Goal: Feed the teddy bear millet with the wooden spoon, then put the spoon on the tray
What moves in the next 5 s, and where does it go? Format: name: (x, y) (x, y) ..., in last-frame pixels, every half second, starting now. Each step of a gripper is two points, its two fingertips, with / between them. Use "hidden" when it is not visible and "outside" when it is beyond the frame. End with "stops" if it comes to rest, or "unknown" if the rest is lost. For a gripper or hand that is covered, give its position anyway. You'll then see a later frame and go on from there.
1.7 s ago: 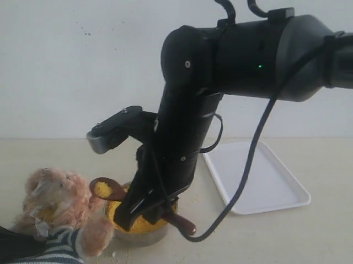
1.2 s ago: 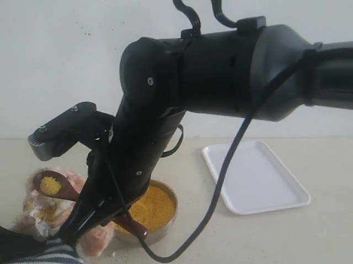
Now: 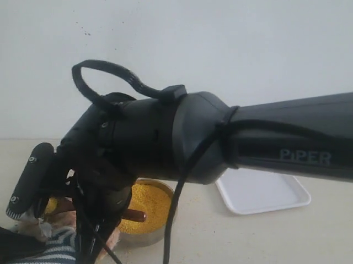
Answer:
dark wooden spoon: (89, 209) (99, 204) (99, 205) hidden hidden hidden hidden hidden (89, 185) (96, 194) hidden
robot's right gripper: (102, 218)/(105, 209) (116, 206)/(118, 197) (112, 201)/(113, 192) (116, 198)/(116, 189) (108, 198)/(108, 189) (111, 191)/(111, 182) (107, 182)/(106, 173) (105, 178)/(104, 170) (108, 190)/(107, 181) (115, 190)/(117, 181) (134, 135)/(141, 128)

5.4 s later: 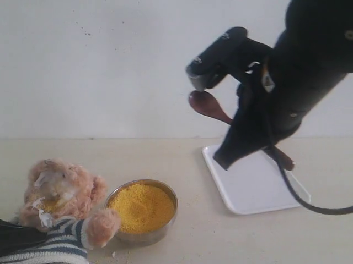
dark wooden spoon: (240, 130) (299, 147) (269, 118) (247, 147) (251, 163) (252, 173) stops
teddy bear in striped sweater: (57, 223) (57, 223) (57, 223) (57, 222) (58, 217) stops
robot's left gripper: (42, 259)/(51, 238) (42, 259)/(51, 238) (42, 259)/(51, 239) (43, 258)/(51, 238) (47, 249)/(53, 229) (47, 249)/(53, 229) (47, 249)/(53, 229) (47, 249)/(53, 229) (47, 249)/(53, 230) (46, 249)/(53, 231) (47, 250)/(54, 233)
robot's right gripper: (250, 143)/(256, 137) (308, 159)/(315, 155) (269, 123)/(275, 120) (250, 167)/(255, 164) (260, 176)/(265, 173) (254, 178)/(259, 176) (251, 177)/(259, 173) (258, 189)/(267, 185) (285, 152)/(288, 151) (308, 150)/(309, 150) outside

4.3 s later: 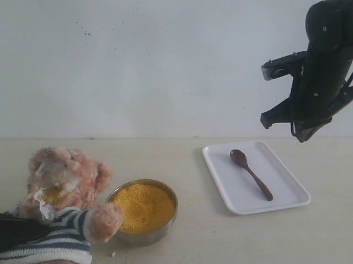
teddy bear in striped sweater: (58, 215) (58, 215) (58, 216) (58, 216) (58, 214) (58, 213) (57, 212) (56, 210) (51, 207) (41, 208) (47, 216)
robot's left gripper: (47, 248)/(53, 230) (47, 250)/(54, 233) (47, 250)/(54, 233) (47, 250)/(54, 232) (47, 250)/(54, 232) (47, 246)/(53, 228) (47, 246)/(53, 228) (47, 246)/(53, 228) (38, 235)/(47, 219) (25, 226)/(39, 213) (35, 235)/(47, 223)
robot's right gripper: (301, 139)/(301, 139) (332, 127)/(332, 127) outside outside outside outside outside outside outside outside outside

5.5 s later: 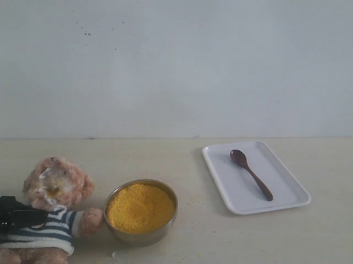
robot's left gripper: (27, 241)/(50, 219) (20, 221)/(43, 190) outside outside outside outside outside outside outside stops

